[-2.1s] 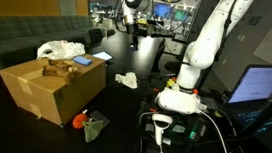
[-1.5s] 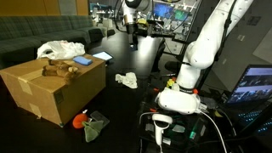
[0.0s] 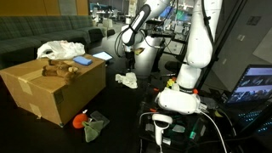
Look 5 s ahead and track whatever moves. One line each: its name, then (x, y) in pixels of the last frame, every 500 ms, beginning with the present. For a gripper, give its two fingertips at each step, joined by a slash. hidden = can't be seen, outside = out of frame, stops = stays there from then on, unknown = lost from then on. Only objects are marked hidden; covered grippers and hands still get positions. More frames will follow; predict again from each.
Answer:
white cloth: (127, 80) (127, 80) (127, 80) (126, 80) (125, 79) (123, 78) (123, 79) (125, 77) (121, 69) (116, 61) (111, 52)
gripper: (133, 69)/(130, 72) (133, 75)/(131, 79) (130, 77)/(128, 82) (128, 78)/(127, 83) (127, 78)/(126, 82) (125, 80)/(125, 81) (126, 80)/(126, 80) (128, 76)/(128, 76) (128, 74)/(128, 74) (123, 66)/(123, 66) (115, 51)/(115, 51)

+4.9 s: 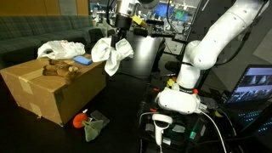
white cloth: (112, 54) (103, 44) (87, 42) (78, 41) (77, 40) (78, 42) (80, 46) (81, 47) (82, 46) (87, 50) (90, 54)
gripper: (117, 54)/(117, 54) (106, 43)/(106, 43) (91, 40)/(91, 40) (82, 39)/(82, 39) (80, 39)/(80, 39) (81, 40)/(81, 40) (84, 46)/(84, 46) (84, 45)/(84, 45) (84, 45)/(84, 45) (91, 47)/(91, 47) (95, 56)/(95, 56)

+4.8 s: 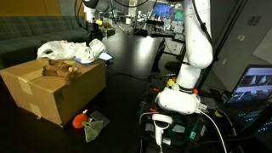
white cloth: (90, 52) (90, 56) (90, 59) (83, 58) (81, 55) (82, 53) (85, 53) (87, 52) (84, 54) (84, 57) (85, 57)
blue sponge: (82, 61) (81, 61) (79, 62) (75, 63) stops
gripper: (94, 51)/(94, 51) (96, 60)/(96, 60) (93, 61)/(93, 61) (86, 60)/(86, 60) (84, 56)/(84, 56) (88, 48)/(88, 48) (91, 49)/(91, 49) (91, 52)/(90, 52) (85, 55)/(85, 55) (86, 55)/(80, 55) (89, 51)/(79, 50)

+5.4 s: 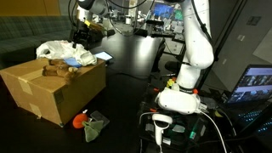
brown plush animal: (61, 71) (61, 71) (61, 71) (61, 71) (61, 71) (60, 73) (60, 75) (60, 75) (62, 75) (64, 75) (68, 76)
gripper: (86, 49)/(75, 48) (81, 52)/(70, 52) (80, 58)/(69, 59) (78, 62)/(67, 66) (77, 61)/(66, 65) (74, 63)/(63, 67) (71, 64)/(59, 69) (70, 63)/(59, 69) (70, 66)/(61, 71) (68, 67)/(64, 70) (72, 69)/(72, 69)

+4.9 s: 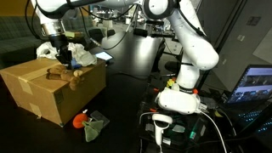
brown plush animal: (66, 76) (83, 75) (101, 73) (108, 84) (110, 101) stops
blue sponge: (73, 63) (75, 65) (76, 67) (79, 68) stops
gripper: (71, 69)/(70, 69) (85, 66)/(85, 67) (100, 67)/(100, 67) (106, 70)/(107, 71) (102, 65)/(105, 68) (92, 55)/(91, 61) (85, 54)/(82, 62) (79, 55)/(78, 65) (76, 55)/(76, 64) (74, 58)/(76, 67) (73, 62)/(75, 70)

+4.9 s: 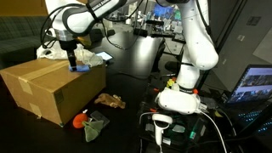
blue sponge: (79, 68) (79, 68) (79, 68) (79, 66) (79, 64) (80, 62) (80, 60) (79, 53) (90, 53) (101, 54) (110, 61)
gripper: (73, 62)/(75, 70) (73, 62)/(75, 69) (74, 65)/(76, 71) (74, 65)/(77, 71) (76, 65)/(77, 70) (78, 67)/(79, 69) (79, 66)/(80, 67) (76, 58)/(76, 59) (85, 54)/(85, 54) (98, 58)/(98, 59) (109, 66)/(108, 67)

